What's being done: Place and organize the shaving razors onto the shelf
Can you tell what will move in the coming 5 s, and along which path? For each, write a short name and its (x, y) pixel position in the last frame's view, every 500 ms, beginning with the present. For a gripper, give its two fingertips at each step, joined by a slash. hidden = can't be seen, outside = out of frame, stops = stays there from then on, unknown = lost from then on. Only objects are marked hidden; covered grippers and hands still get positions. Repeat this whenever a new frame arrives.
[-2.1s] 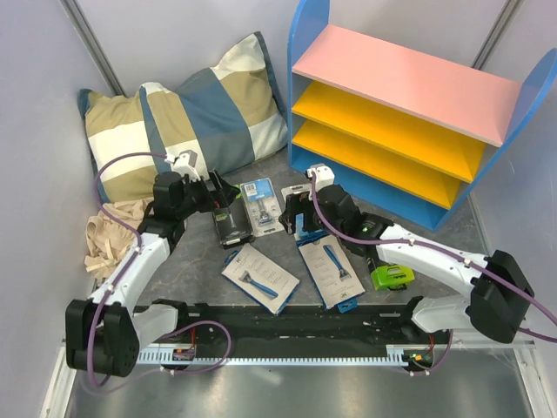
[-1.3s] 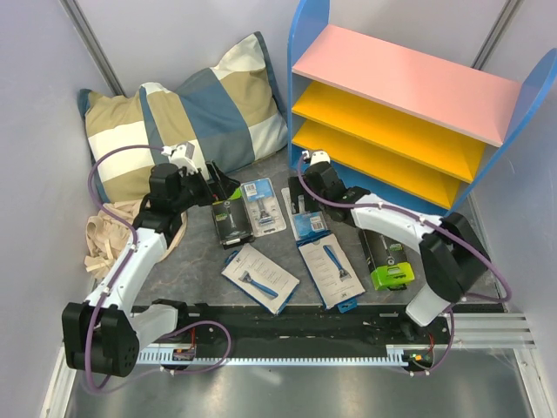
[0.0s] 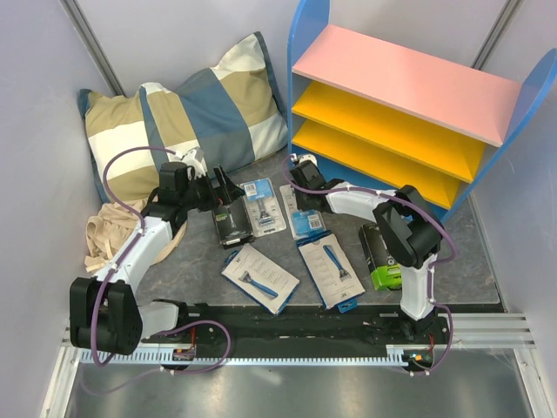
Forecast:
blue razor blister pack: (303, 211) (299, 187) (314, 173) (344, 169) (350, 166) (354, 167) (340, 148) (321, 102) (326, 62) (356, 53) (362, 41)
robot's left gripper: (222, 198)/(242, 192) (225, 193)/(244, 190) (254, 185)/(272, 194) (300, 197)/(319, 211) (324, 190)/(341, 203) (337, 192)/(341, 196) (325, 179)/(330, 183) (306, 141)/(311, 144) (307, 86)/(310, 88) (339, 78)/(340, 76) (340, 68)/(341, 66)
robot's right gripper: (304, 203)/(304, 203) (301, 179)/(302, 179) (321, 167)/(321, 167) (355, 166)/(355, 166) (359, 165)/(359, 165) (363, 167)/(364, 167) (371, 160)/(377, 170) (362, 164)/(374, 172) (355, 168)/(369, 174) stops

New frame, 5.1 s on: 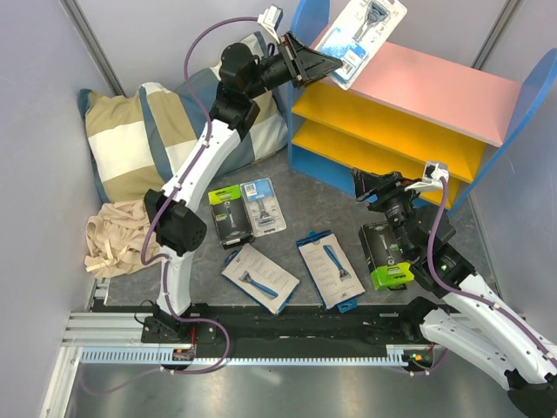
blue razor blister pack: (362, 38) (358, 40) (357, 48) (356, 56) (354, 59) (349, 61) (349, 55) (351, 54) (352, 61) (348, 65) (344, 66)
robot's left gripper: (340, 65)/(341, 62) (343, 64)/(345, 61) (345, 70)/(351, 62) (342, 79)/(352, 71) (337, 87)/(348, 79) (329, 102)/(340, 93) (337, 90)/(340, 88) (346, 79)/(350, 75) (339, 83)/(350, 72) (333, 93)/(347, 81) (326, 92)/(341, 83)
robot's right gripper: (354, 169)/(370, 173) (354, 169)/(370, 174) (355, 171)/(372, 175) (359, 171)/(376, 175) (360, 171)/(377, 176) (360, 172)/(378, 176) (359, 172)/(377, 177) (359, 172)/(377, 177) (360, 172)/(378, 177) (347, 159)/(368, 162) (316, 123)/(336, 121)

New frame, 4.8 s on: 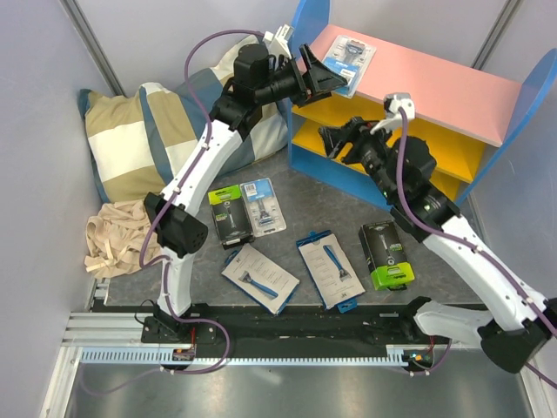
blue razor blister pack: (347, 65) (339, 66) (336, 65) (333, 59) (332, 55) stops
robot's left gripper: (331, 92)/(345, 82) (321, 93)/(335, 83) (322, 94)/(336, 84) (317, 97)/(331, 87) (294, 114)/(311, 108) (256, 143)/(276, 142) (246, 172)/(269, 169) (244, 189)/(266, 184) (256, 194)/(272, 190) (259, 201)/(274, 197) (262, 203)/(267, 202)
robot's right gripper: (323, 127)/(345, 126) (317, 116)/(329, 114) (316, 102)/(326, 101) (313, 99)/(322, 99) (313, 88)/(322, 88) (309, 86)/(318, 86) (310, 123)/(319, 123) (296, 170)/(316, 168) (292, 205)/(312, 201) stops

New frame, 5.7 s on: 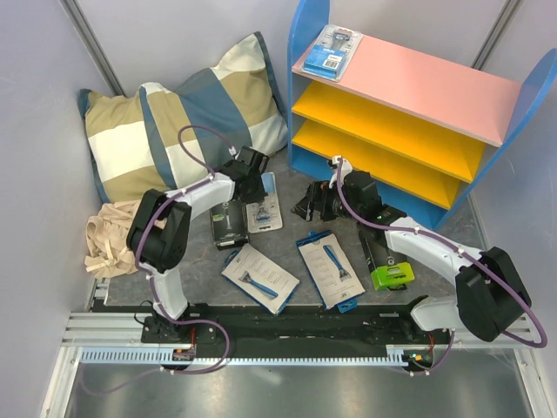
blue razor blister pack: (262, 203) (260, 181) (263, 179) (265, 181) (265, 179) (265, 177) (265, 143) (285, 83) (342, 32) (381, 30) (381, 36)
robot's left gripper: (261, 199)/(261, 199) (258, 178)/(258, 178) (261, 177)/(261, 177) (264, 179)/(264, 179) (254, 177)/(268, 173) (225, 164)/(254, 158) (201, 164)/(232, 156) (205, 174)/(236, 168) (213, 188)/(243, 184) (217, 197)/(246, 194) (219, 198)/(248, 194)
robot's right gripper: (293, 209)/(313, 206) (285, 209)/(302, 205) (275, 212)/(286, 211) (271, 208)/(276, 207) (273, 207)/(273, 207) (274, 206)/(275, 206) (273, 182)/(273, 182) (289, 121)/(290, 121) (335, 74)/(336, 75) (373, 65)/(374, 66) (371, 74)/(372, 75)

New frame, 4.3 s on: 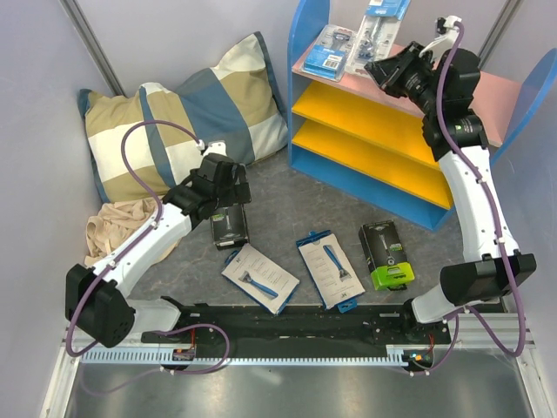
blue razor blister pack: (379, 29) (381, 34) (381, 41) (382, 50) (383, 58) (384, 64) (383, 64) (380, 64) (374, 63) stops
robot's left gripper: (216, 196)/(245, 192) (219, 198)/(247, 194) (219, 198)/(248, 194) (220, 198)/(248, 194) (224, 187)/(253, 183) (230, 169)/(260, 165) (233, 170)/(262, 168) (233, 170)/(262, 168) (233, 170)/(262, 168) (232, 173)/(261, 171) (228, 178)/(257, 176)
robot's right gripper: (369, 66)/(370, 66) (371, 74)/(372, 74) (371, 76)/(374, 77) (374, 74)/(380, 79) (378, 73)/(393, 80) (386, 75)/(407, 82) (393, 69)/(416, 76) (384, 61)/(407, 68) (378, 61)/(401, 67) (389, 75)/(414, 83) (375, 116)/(401, 120)

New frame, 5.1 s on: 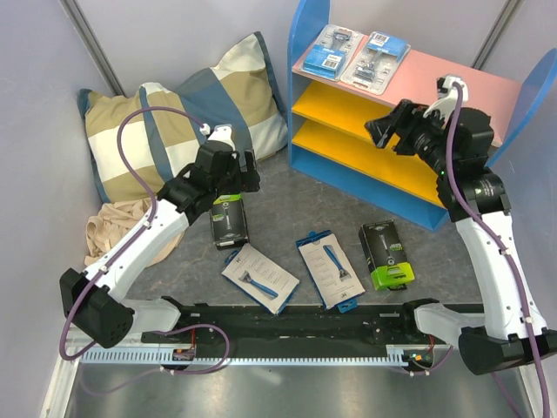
white and blue razor box: (331, 271) (331, 271) (331, 271) (331, 271) (331, 271) (333, 271) (326, 259) (308, 228) (305, 222) stops
robot's left gripper: (228, 180)/(257, 178) (226, 197)/(255, 196) (253, 217)/(279, 219) (284, 241)/(306, 242) (303, 261)/(315, 260) (314, 261)/(314, 261) (307, 249)/(307, 249) (288, 220)/(288, 220) (284, 214)/(284, 214) (285, 212)/(285, 212) (277, 210)/(289, 206)
robot's right gripper: (370, 123)/(395, 126) (350, 174)/(373, 173) (342, 220)/(365, 218) (336, 243)/(357, 243) (333, 253)/(353, 254) (332, 256)/(350, 257) (332, 246)/(350, 247) (329, 241)/(348, 241) (322, 245)/(337, 246) (323, 243)/(328, 243) (323, 244)/(327, 244)

